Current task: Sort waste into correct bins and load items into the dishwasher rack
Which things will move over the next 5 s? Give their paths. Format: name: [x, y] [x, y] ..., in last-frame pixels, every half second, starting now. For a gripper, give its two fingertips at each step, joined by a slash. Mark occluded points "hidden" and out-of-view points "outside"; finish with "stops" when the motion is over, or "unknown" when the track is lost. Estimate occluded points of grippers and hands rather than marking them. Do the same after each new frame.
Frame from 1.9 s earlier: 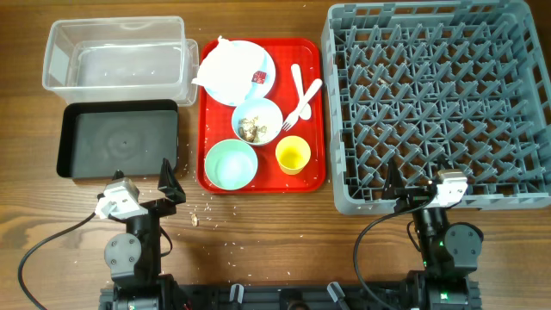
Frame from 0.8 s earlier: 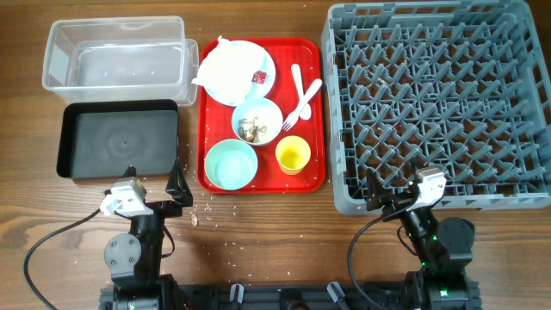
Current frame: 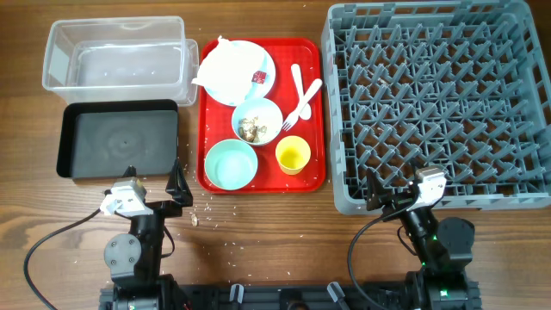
white paper napkin: [229, 67] [229, 67] [229, 67] [229, 67] [229, 69] [235, 74] [243, 74] [200, 51] [148, 46] [121, 65] [121, 65]
robot's left gripper: [134, 167]/[176, 161] [150, 157]/[193, 163] [157, 115]/[197, 115] [194, 52]/[235, 54] [218, 36]/[254, 47] [228, 61]/[261, 71] [250, 75]/[250, 75] [219, 25]/[219, 25] [120, 27]/[134, 22] [201, 42]/[235, 34] [231, 71]/[258, 60]
robot's right gripper: [369, 170]/[410, 159] [368, 164]/[410, 147] [355, 131]/[393, 105] [352, 128]/[387, 110] [353, 124]/[389, 112] [354, 130]/[390, 125] stops

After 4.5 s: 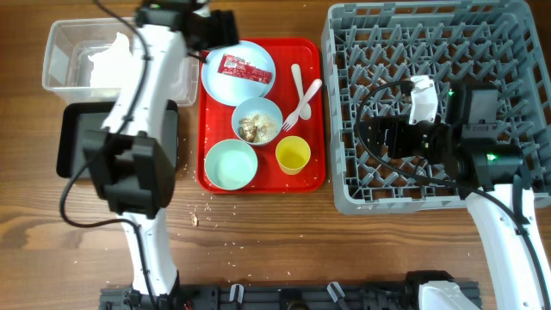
red wrapper: [244, 70] [244, 75] [244, 81] [243, 81] [245, 84] hidden hidden [163, 65] stops
light blue bowl: [257, 121] [257, 121] [257, 121] [257, 121] [257, 121] [257, 121] [257, 121] [257, 121] [257, 121] [247, 117] [223, 106]
rice and food scraps: [256, 129] [256, 129] [256, 129] [256, 129] [256, 129] [256, 129] [256, 129] [256, 129] [257, 130] [248, 125] [223, 114]
robot's left gripper: [201, 42]/[235, 34] [231, 71]/[258, 60] [238, 80]/[238, 80] [217, 66]/[241, 61] [232, 90]/[264, 85] [228, 57]/[228, 57] [137, 59]/[168, 44] [218, 88]/[250, 84] [283, 123]/[299, 125] [278, 127]/[284, 128] [269, 108]/[269, 108]

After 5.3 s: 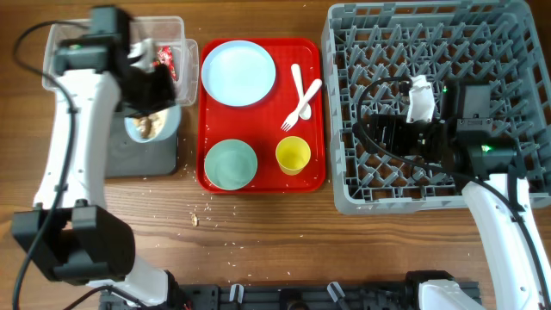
light blue bowl: [152, 116] [142, 114] [132, 111] [146, 109] [209, 109] [244, 116] [249, 119] stops
rice and food scraps: [150, 124] [144, 133] [138, 142] stops
yellow cup: [293, 155] [293, 155] [293, 155] [293, 155] [293, 155] [293, 155] [294, 155] [297, 151] [294, 90] [299, 94] [303, 98]
robot's left gripper: [175, 102]/[175, 102] [135, 107]/[135, 107] [110, 96]/[110, 96] [121, 99]/[121, 99] [236, 99]/[236, 99] [258, 123]/[275, 128] [271, 124]/[296, 137] [290, 150]/[290, 150] [295, 97]/[295, 97] [308, 105]/[308, 103] [308, 105]/[308, 105]
robot's right gripper: [355, 128]/[391, 127] [354, 129]/[391, 128] [354, 129]/[391, 128] [354, 130]/[390, 130] [354, 128]/[391, 128] [354, 130]/[390, 129] [354, 131]/[390, 131] [352, 131]/[387, 131] [324, 101]/[343, 89] [308, 99]/[316, 91] [307, 104]/[317, 94]

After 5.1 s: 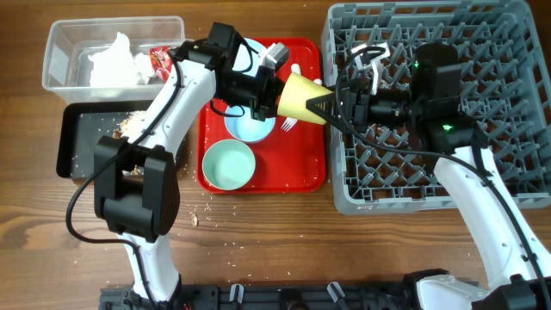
yellow cup: [304, 99] [304, 95] [323, 108] [362, 142] [362, 156] [362, 169] [362, 180] stops
mint green bowl: [229, 164] [229, 164] [229, 164] [229, 164] [229, 164] [229, 164] [230, 165] [253, 146] [343, 51] [372, 21] [364, 37]
robot's left gripper: [308, 105]/[308, 105] [307, 104]/[307, 104] [295, 98]/[295, 92] [231, 96]/[238, 91] [216, 106]/[226, 102] [189, 95]/[204, 92] [114, 88]/[163, 76] stops
robot's right gripper: [308, 105]/[317, 95] [306, 107]/[317, 98] [335, 95]/[345, 90] [372, 157]/[398, 165] [359, 171]/[392, 177] [289, 109]/[318, 108] [243, 159]/[260, 156] [260, 172]/[261, 172] [390, 40]/[390, 40] [386, 27]/[387, 27] [356, 32]/[383, 31]

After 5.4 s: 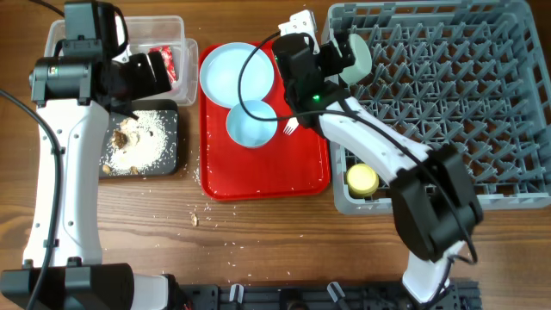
light blue bowl: [251, 124] [251, 124] hidden hidden hidden hidden hidden [387, 77] [387, 77] [396, 77] [411, 77]
robot's right gripper: [302, 49]/[341, 35] [267, 129]/[292, 129] [279, 134]/[280, 134] [397, 101]/[398, 101] [415, 70]/[415, 70] [396, 76]/[401, 73] [366, 90]/[380, 71] [335, 92]/[365, 74] [400, 78]/[420, 90] [397, 97]/[399, 98] [437, 92]/[438, 93]

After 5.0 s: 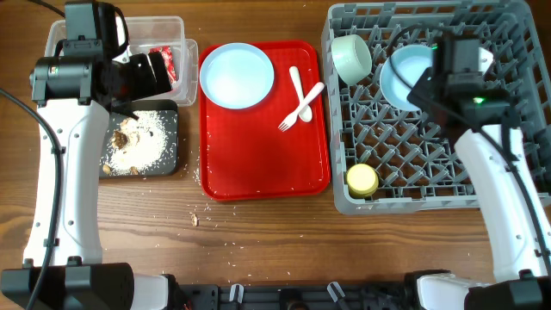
light blue bowl: [411, 77] hidden [380, 84] [378, 90] [372, 103] [362, 110] stops
robot's right gripper: [437, 92]/[438, 93] [415, 67]/[415, 67] [382, 72]/[384, 70] [391, 74]/[393, 72] [367, 90]/[376, 77] [308, 74]/[330, 53] [251, 95]/[265, 96] [262, 100]/[262, 100] [327, 22]/[328, 22] [474, 7]/[475, 7] [421, 32]/[436, 23]

